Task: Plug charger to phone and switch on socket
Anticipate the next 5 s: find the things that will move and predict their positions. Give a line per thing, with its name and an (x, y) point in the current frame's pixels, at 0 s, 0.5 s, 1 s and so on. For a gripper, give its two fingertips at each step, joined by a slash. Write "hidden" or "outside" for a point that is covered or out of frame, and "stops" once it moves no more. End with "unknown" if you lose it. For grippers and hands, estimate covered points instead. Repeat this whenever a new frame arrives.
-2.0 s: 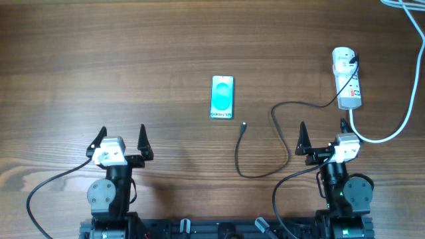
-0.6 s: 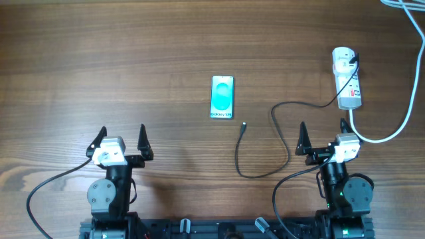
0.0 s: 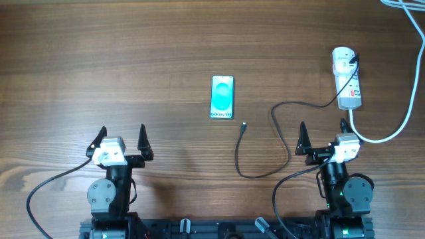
robot's left gripper: (106, 127)/(142, 126) (145, 125)/(178, 156) (156, 71)/(180, 104) (170, 74)/(183, 110) (131, 57)/(163, 54) (172, 70)/(210, 75) (210, 79)/(245, 79) (207, 82)/(240, 82) (208, 86)/(239, 85) (208, 83)/(238, 84) (210, 90)/(239, 92)

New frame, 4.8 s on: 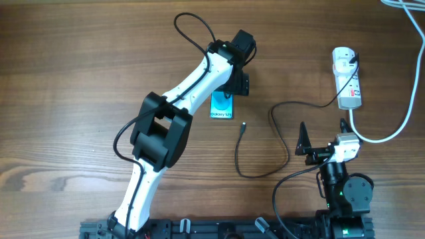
phone with teal screen: (222, 97) (222, 97) (222, 97) (222, 97) (222, 97) (222, 97) (213, 96) (189, 94) (176, 94) stops
robot's left gripper: (210, 89)/(239, 91) (207, 92)/(237, 93) (209, 92)/(238, 94) (209, 95)/(238, 96) (210, 97)/(236, 98) (212, 97)/(234, 98) (211, 97)/(233, 98) (183, 81)/(208, 78) (167, 80)/(200, 76) (159, 91)/(186, 79) (159, 95)/(186, 84)

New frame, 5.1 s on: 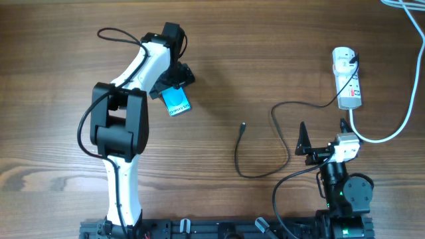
phone with teal screen: (173, 95) (173, 95) (173, 95) (173, 96) (181, 95) (192, 103) (210, 103) (216, 80) (214, 72) (210, 68) (207, 64)
robot's left gripper: (159, 96)/(185, 85) (160, 97)/(186, 86) (159, 99)/(183, 90) (162, 98)/(181, 91) (172, 95)/(190, 87) (186, 104)/(207, 99) (194, 104)/(214, 98) (216, 87)/(225, 69) (207, 73)/(208, 50) stops

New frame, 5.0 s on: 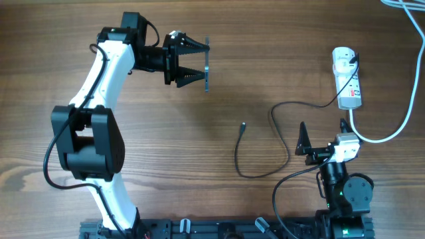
robot's right gripper: (303, 123)/(340, 120) (303, 123)/(340, 120) (303, 123)/(340, 120) (303, 123)/(340, 120) (303, 123)/(340, 120) (302, 121)/(310, 125) (305, 120)/(309, 114) (274, 80)/(285, 87) (255, 87)/(261, 93) (242, 83)/(266, 93) (256, 93)/(290, 101)

